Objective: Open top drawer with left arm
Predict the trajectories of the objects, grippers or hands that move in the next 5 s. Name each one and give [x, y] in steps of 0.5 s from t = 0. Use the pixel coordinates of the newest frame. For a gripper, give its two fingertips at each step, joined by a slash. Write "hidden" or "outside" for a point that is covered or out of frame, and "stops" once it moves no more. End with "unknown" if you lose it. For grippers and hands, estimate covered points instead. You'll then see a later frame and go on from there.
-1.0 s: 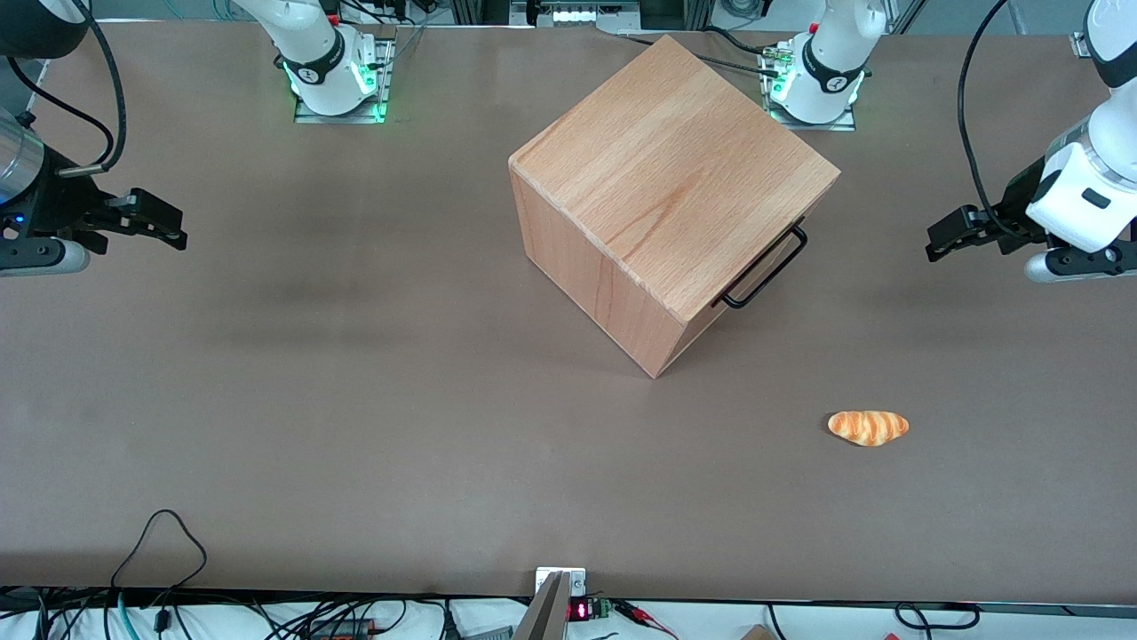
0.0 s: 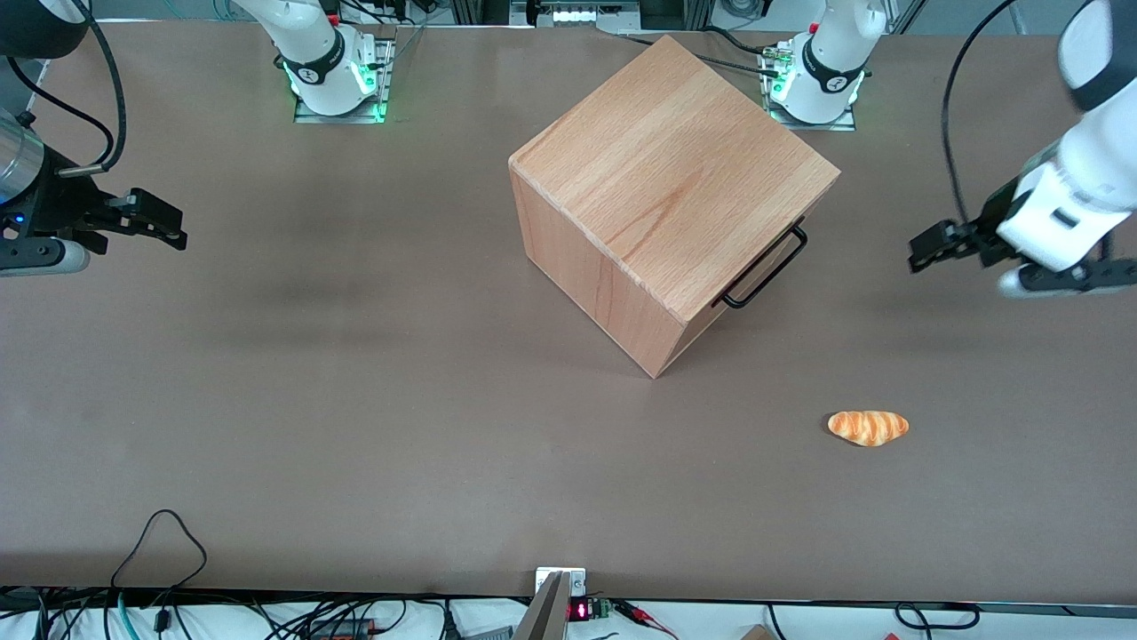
wooden top drawer with black handle: [684, 206] [684, 206] [684, 206] [684, 206] [684, 206] [684, 206] [684, 206] [701, 220] [743, 258] [775, 286] [790, 300]
gripper: [915, 263]/[981, 259] [819, 287]/[877, 297] [769, 273]/[822, 290] [762, 269]/[812, 292] [769, 270]/[817, 301] [773, 271]/[818, 304] [771, 270]/[813, 306] [786, 276]/[828, 312] [838, 312]/[887, 342] [876, 335]/[929, 361] [896, 348]/[953, 370]

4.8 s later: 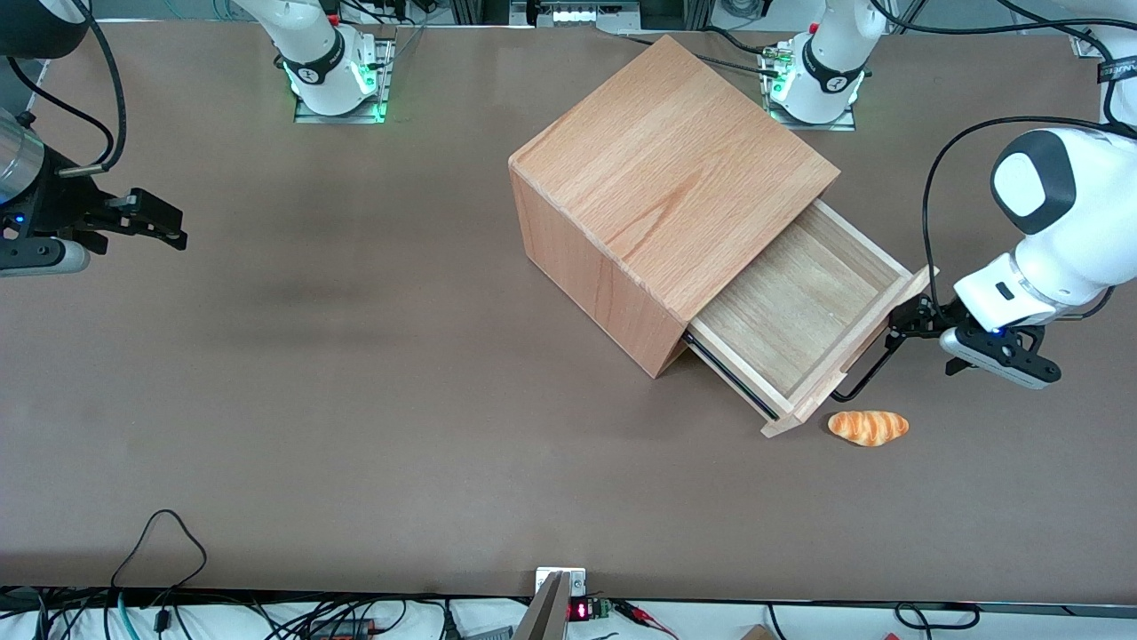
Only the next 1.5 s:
gripper: [890, 343]/[946, 368] [918, 344]/[980, 365] [955, 279]/[1019, 291] [981, 248]/[1051, 256]

